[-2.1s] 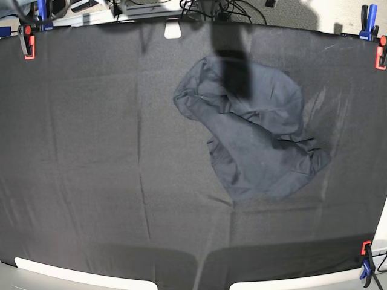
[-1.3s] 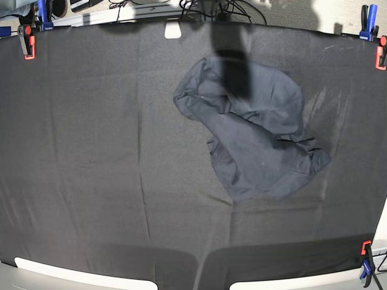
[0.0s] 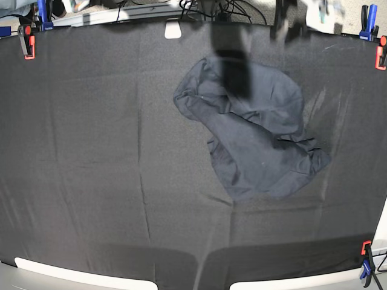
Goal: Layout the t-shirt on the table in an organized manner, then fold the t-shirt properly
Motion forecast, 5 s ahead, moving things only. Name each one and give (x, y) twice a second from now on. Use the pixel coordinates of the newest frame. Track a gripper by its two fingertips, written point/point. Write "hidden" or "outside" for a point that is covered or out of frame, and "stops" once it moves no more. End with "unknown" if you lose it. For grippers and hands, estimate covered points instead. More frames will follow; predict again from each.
robot's left gripper: (287, 42)/(275, 38) (282, 121)/(270, 117) (286, 184)/(273, 180) (297, 229)/(282, 224) (292, 185)/(281, 182) (290, 173)/(280, 170) (295, 176)/(285, 173) (296, 174)/(286, 171) (296, 177)/(286, 174) (301, 178)/(291, 175) (299, 177)/(289, 173)
robot's right gripper: outside/(123, 4) (144, 82)/(129, 93) (145, 161)/(129, 171) (153, 211)/(135, 223) (186, 213)/(172, 217) (211, 185)/(199, 189) (212, 185)/(199, 189) (209, 170)/(196, 175) (205, 163)/(193, 168) (208, 159)/(196, 165) (231, 157)/(218, 164)

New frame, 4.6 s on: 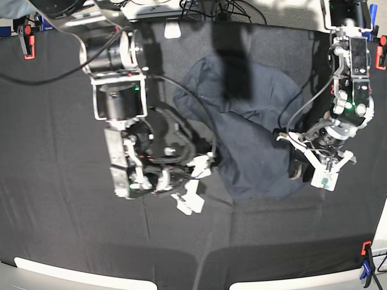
dark navy t-shirt: (255, 126) (258, 128) (261, 130) (261, 132) (260, 132) (259, 132) (247, 144) (185, 154) (115, 163) (100, 158) (102, 157)
robot's left gripper: (301, 178)/(290, 175) (299, 177)/(289, 174) (300, 177)/(289, 174) (300, 177)/(289, 174) (301, 174)/(290, 171) (338, 175)/(327, 175) (337, 174)/(327, 173) (327, 176)/(317, 175) (308, 178)/(298, 177) (273, 172)/(263, 170) (236, 171)/(227, 168)
robot's right gripper: (212, 159)/(199, 165) (235, 157)/(222, 164) (265, 179)/(254, 182) (245, 171)/(233, 177) (242, 175)/(229, 180) (238, 175)/(237, 176) (183, 215)/(182, 216) (78, 218)/(77, 218) outside outside outside

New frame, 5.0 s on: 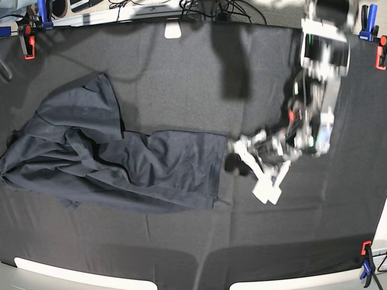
dark navy t-shirt: (102, 157) (102, 157) (102, 157) (105, 157) (107, 157) (107, 157) (107, 157) (106, 157) (109, 156) (160, 156) (194, 156)
robot's left gripper: (236, 171)/(227, 168) (208, 167)/(200, 166) (196, 162)/(196, 162) (228, 154)/(228, 154) (226, 157)/(225, 156) (240, 170)/(225, 168) (227, 170)/(211, 168) (212, 168)/(197, 166) (234, 162)/(233, 162) (312, 171)/(311, 171) (345, 188)/(344, 188)
robot's right gripper: outside outside outside outside outside outside (44, 182)/(31, 184) (49, 149)/(38, 150) (76, 116)/(64, 119) (92, 119)/(79, 123) (98, 124)/(86, 129)

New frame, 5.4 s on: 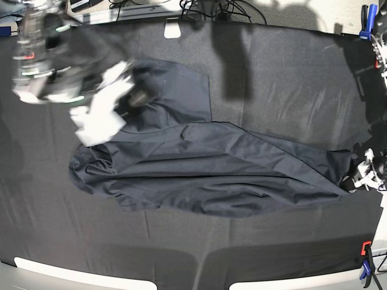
dark navy t-shirt: (193, 156) (193, 156) (193, 156) (193, 156) (193, 156) (191, 143) (189, 136) stops
robot's left gripper: (342, 188)/(341, 188) (341, 188)/(341, 188) (341, 188)/(341, 188) (341, 188)/(341, 188) (341, 188)/(341, 188) (331, 168)/(330, 168) (331, 139)/(325, 140) (341, 153)/(339, 154) (345, 163)/(341, 165) (345, 159)/(339, 161) (337, 155)/(337, 155)
robot's right gripper: (153, 93)/(139, 109) (162, 47)/(157, 64) (144, 53)/(142, 69) (142, 65)/(141, 72) (144, 69)/(143, 69) (100, 33)/(100, 33) (102, 16)/(102, 17) stops

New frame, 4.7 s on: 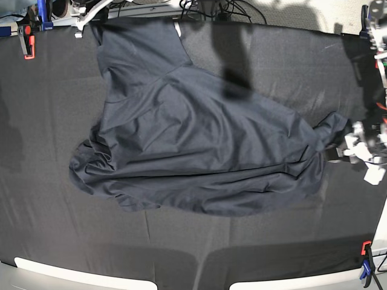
dark navy t-shirt: (190, 136) (191, 133) (192, 129) (195, 124) (200, 117) (200, 110) stops
robot's left gripper: (330, 154)/(324, 155) (339, 152)/(339, 152) (340, 120)/(340, 120) (344, 101)/(344, 101) (358, 62)/(357, 62) (356, 55)/(356, 55) (355, 54)/(355, 54) (360, 62)/(353, 61) (374, 128)/(366, 123) (321, 190)/(309, 182) (297, 226)/(285, 223)
robot's right gripper: (101, 19)/(101, 19) (98, 19)/(98, 20) (72, 23)/(72, 23) (60, 17)/(60, 18) (58, 10)/(58, 11) outside outside (33, 36)/(21, 46) (30, 84)/(14, 91) (53, 119)/(35, 124) (55, 122)/(37, 127)

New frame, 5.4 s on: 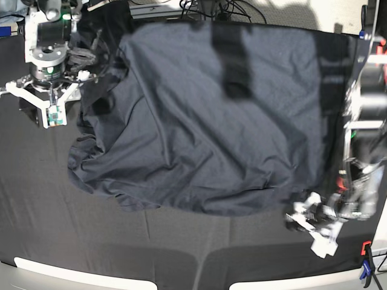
dark navy t-shirt: (200, 109) (200, 109) (200, 109) (202, 111) (207, 116) (214, 131) (216, 133) stops
robot's left gripper: (294, 218)/(282, 219) (313, 215)/(300, 215) (297, 191)/(287, 190) (292, 204)/(291, 204) (313, 229)/(312, 229) (316, 260)/(316, 260) (334, 258)/(333, 258) (337, 248)/(326, 249) (274, 260)/(263, 260) (228, 245)/(217, 244) (227, 245)/(216, 244)
robot's right gripper: (61, 118)/(43, 122) (67, 100)/(49, 104) (67, 98)/(49, 102) (67, 99)/(49, 103) (67, 100)/(49, 104) (60, 108)/(42, 112) (61, 108)/(43, 112) (68, 104)/(50, 108) (72, 149)/(56, 151) (86, 192)/(74, 190) (98, 185)/(88, 182)

